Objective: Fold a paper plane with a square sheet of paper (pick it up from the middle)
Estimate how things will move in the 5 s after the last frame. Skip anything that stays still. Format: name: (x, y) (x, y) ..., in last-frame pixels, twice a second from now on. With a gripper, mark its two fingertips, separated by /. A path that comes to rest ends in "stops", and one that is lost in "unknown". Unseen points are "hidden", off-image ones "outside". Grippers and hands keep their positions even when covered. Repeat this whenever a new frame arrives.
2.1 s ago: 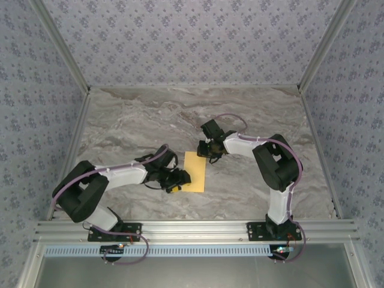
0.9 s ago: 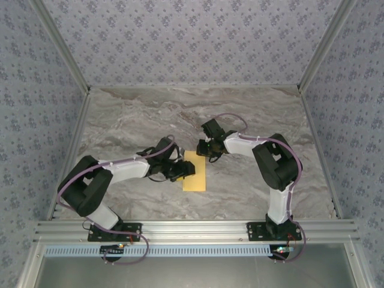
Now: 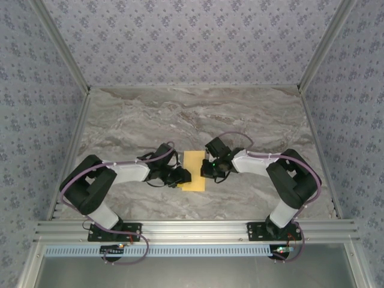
robot's left gripper: (186, 184)/(191, 182) (190, 182)/(195, 179) (194, 177)/(203, 172) (196, 175)/(200, 172) (196, 174)/(200, 172) (197, 172)/(200, 170) (197, 175)/(200, 173) stops
robot's right gripper: (202, 175)/(202, 175) (202, 175)/(202, 175) (210, 171)/(212, 172) (203, 169)/(208, 172) (202, 169)/(203, 170) stops

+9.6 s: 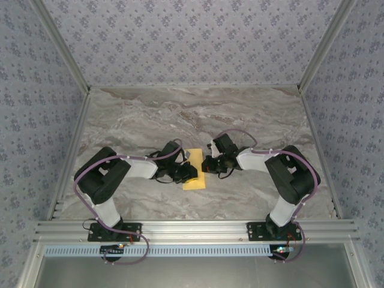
robot's left gripper: (196, 179)/(198, 177) (196, 178)/(198, 177) (195, 176)/(197, 174) (192, 171)/(194, 170) (191, 172)/(193, 171) (190, 172)/(192, 171) (189, 172)/(191, 171) (192, 170)/(195, 169) (194, 172)/(196, 171) stops

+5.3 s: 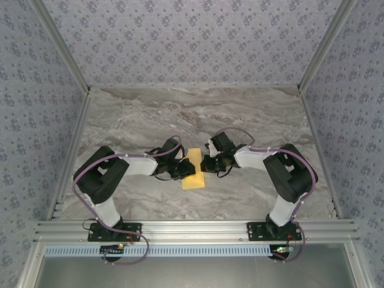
robot's left gripper: (193, 175)/(195, 174) (193, 175)/(195, 174) (193, 175)/(194, 174) (193, 175)/(194, 174) (193, 175)/(194, 174) (193, 175)/(194, 175) (193, 175)/(194, 174) (194, 175)/(195, 174) (195, 179)/(197, 178) (189, 172)/(190, 171) (182, 161)/(183, 160)
robot's right gripper: (201, 170)/(201, 170) (203, 166)/(204, 166) (198, 178)/(198, 178) (199, 181)/(199, 181) (200, 185)/(200, 185) (208, 189)/(208, 189) (201, 180)/(201, 180) stops

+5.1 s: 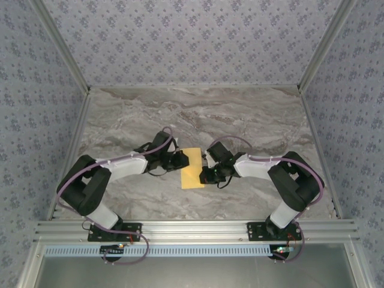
robot's left gripper: (187, 164)/(188, 163) (187, 171)/(188, 171) (187, 171)/(188, 171) (187, 171)/(188, 171) (187, 171)/(188, 171) (188, 171)/(188, 171) (175, 159)/(189, 152) (172, 171)/(186, 161) (185, 170)/(191, 165) (189, 171)/(193, 167) (191, 168)/(191, 167)
robot's right gripper: (202, 183)/(202, 183) (201, 182)/(201, 182) (195, 179)/(195, 179) (193, 177)/(193, 177) (200, 184)/(200, 184) (209, 186)/(209, 186) (201, 166)/(207, 167) (199, 168)/(199, 168) (201, 167)/(201, 167) (201, 167)/(202, 167) (207, 157)/(218, 160)

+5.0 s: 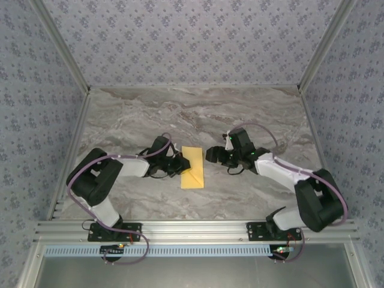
yellow folded paper sheet: (193, 167) (184, 146) (156, 142) (169, 148) (182, 155) (185, 157) (185, 158) (190, 162) (200, 168) stops
robot's left gripper: (191, 168)/(192, 167) (180, 149)/(180, 149) (163, 146)/(164, 146) (179, 158)/(180, 158) (190, 159)/(203, 163) (170, 141)/(191, 138) (130, 163)/(149, 152) (129, 167)/(147, 155) (143, 166)/(160, 156) (185, 163)/(192, 161) (194, 164)/(199, 162)
robot's right gripper: (206, 157)/(217, 160) (225, 154)/(244, 160) (239, 153)/(258, 163) (245, 156)/(264, 167) (248, 159)/(266, 170) (220, 155)/(232, 158) (168, 153)/(173, 153) (173, 165)/(177, 165) (191, 180)/(196, 177) (212, 167)/(224, 170) (216, 180)/(225, 185)

